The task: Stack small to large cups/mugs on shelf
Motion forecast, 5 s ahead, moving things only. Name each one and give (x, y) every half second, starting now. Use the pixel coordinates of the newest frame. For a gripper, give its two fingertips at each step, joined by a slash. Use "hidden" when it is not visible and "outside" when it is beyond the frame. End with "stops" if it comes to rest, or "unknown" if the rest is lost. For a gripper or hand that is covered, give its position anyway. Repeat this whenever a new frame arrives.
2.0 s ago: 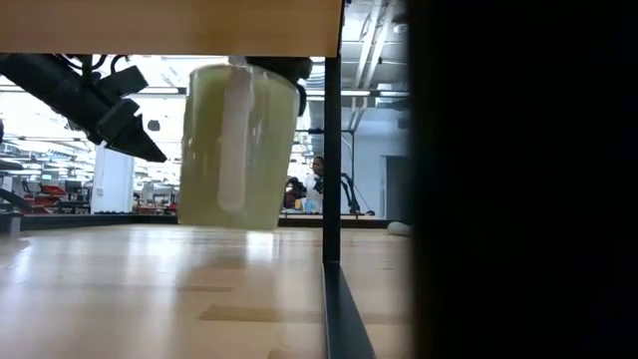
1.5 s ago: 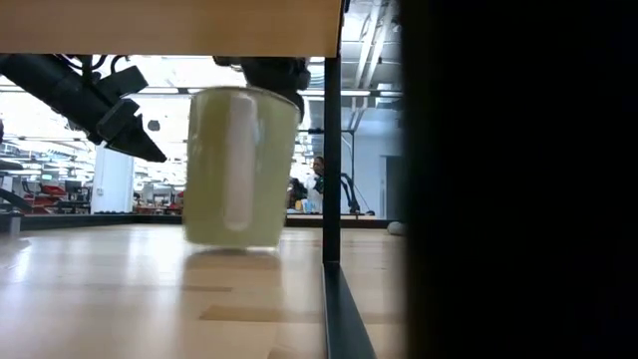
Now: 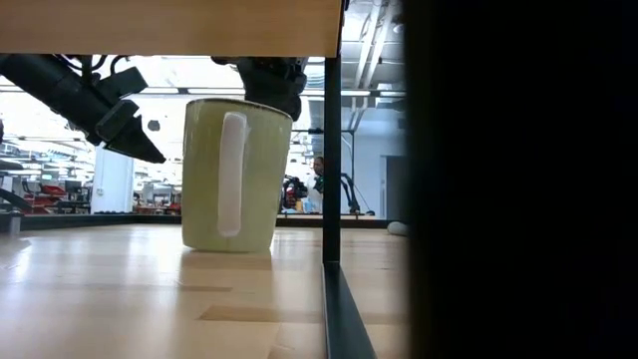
robot's left gripper: (159, 161)/(163, 161) (159, 161)/(163, 161) (159, 161)/(163, 161) (159, 161)/(163, 162) (159, 161)/(163, 162) (158, 162)/(163, 162) (158, 162)/(163, 162) (158, 162)/(163, 162) (158, 162)/(163, 162) (158, 162)/(163, 163) (155, 173)/(159, 174)
robot's right gripper: (242, 147)/(243, 149) (241, 147)/(243, 149) (236, 145)/(238, 147) (237, 145)/(239, 148) (237, 145)/(239, 148) (236, 143)/(238, 146) (234, 141)/(238, 147) (231, 138)/(239, 149) (238, 109)/(247, 125) (244, 4)/(252, 28) outside

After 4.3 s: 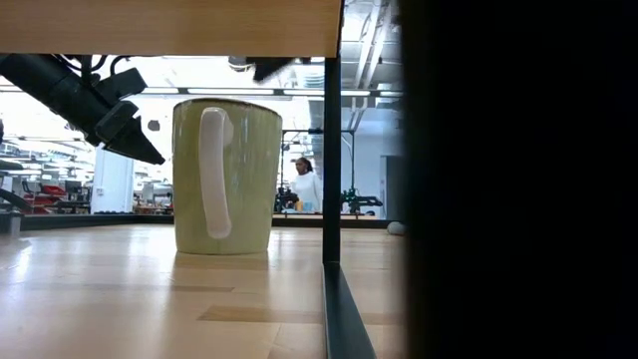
robot's left gripper: (158, 162)/(163, 162) (157, 166)/(162, 167) (153, 178)/(158, 179) (153, 178)/(158, 179) (153, 177)/(158, 179) (163, 168)/(168, 169) stops
robot's right gripper: (247, 66)/(255, 84) outside outside outside (489, 11)/(510, 12) (516, 49)/(540, 52) (516, 79)/(543, 76) (548, 88)/(579, 82) (558, 92)/(588, 91) (493, 113)/(516, 109) (470, 126)/(490, 128)

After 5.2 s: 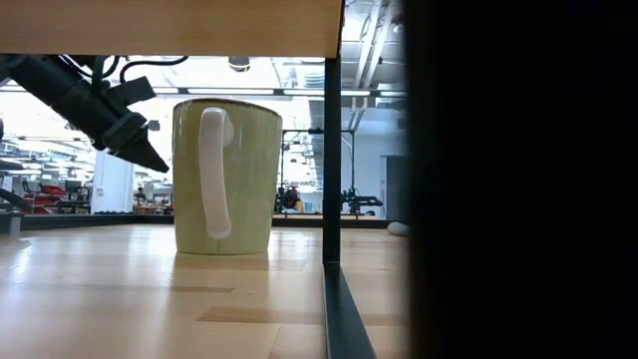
robot's left gripper: (162, 168)/(167, 170) (162, 168)/(167, 170) (162, 168)/(167, 170) (163, 167)/(168, 169) (163, 167)/(168, 169) (187, 145)/(188, 145) (185, 147)/(186, 147) (194, 126)/(195, 127) (203, 131)/(203, 131) (220, 122)/(220, 119) (221, 109)/(220, 102)
robot's right gripper: (474, 137)/(494, 140) (474, 149)/(490, 154) (476, 160)/(492, 163) (477, 164)/(493, 167) (477, 164)/(493, 167) (477, 164)/(493, 168) (478, 169)/(494, 172) (480, 176)/(496, 178) stops

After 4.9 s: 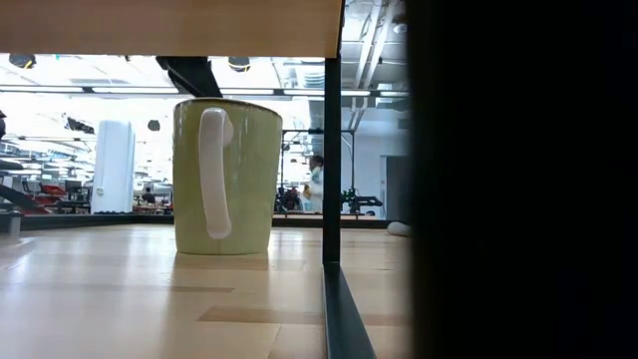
robot's left gripper: (221, 110)/(221, 104) (217, 107)/(216, 97) (211, 106)/(210, 92) (224, 113)/(220, 101) (245, 118)/(240, 108) (241, 108)/(234, 96) (239, 107)/(234, 94) (237, 105)/(230, 90) (229, 123)/(222, 107) (226, 125)/(220, 112) (228, 127)/(222, 115)
robot's right gripper: (480, 176)/(496, 179) (481, 181)/(498, 183) (485, 189)/(501, 190) (486, 189)/(502, 190) stops

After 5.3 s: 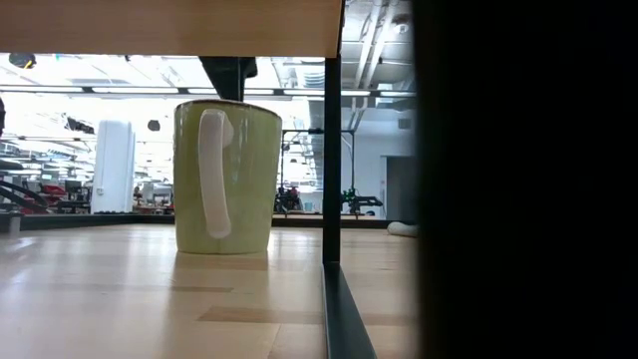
green mug with white handle: (225, 177) (225, 177) (225, 177) (225, 177) (225, 177) (227, 177) (232, 175) (240, 170) (246, 162) (252, 152) (239, 103)
robot's left gripper: (236, 116)/(231, 107) (235, 126)/(231, 117) (240, 141)/(237, 131) (241, 143)/(239, 135) (241, 142)/(239, 135) (243, 154)/(240, 146) (241, 157)/(239, 148) (243, 153)/(242, 149) (244, 151)/(244, 150) (250, 148)/(250, 148) (245, 96)/(245, 96)

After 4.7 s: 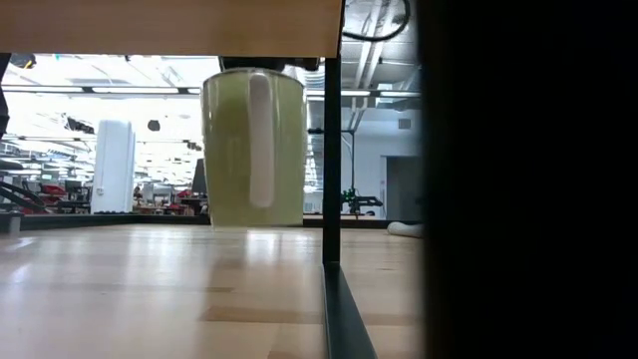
green mug with white handle: (254, 148) (229, 73) (253, 17) hidden hidden hidden hidden hidden hidden hidden hidden
robot's left gripper: (257, 133)/(257, 133) (234, 67)/(234, 67) (245, 10)/(245, 9) outside outside outside outside outside outside stops

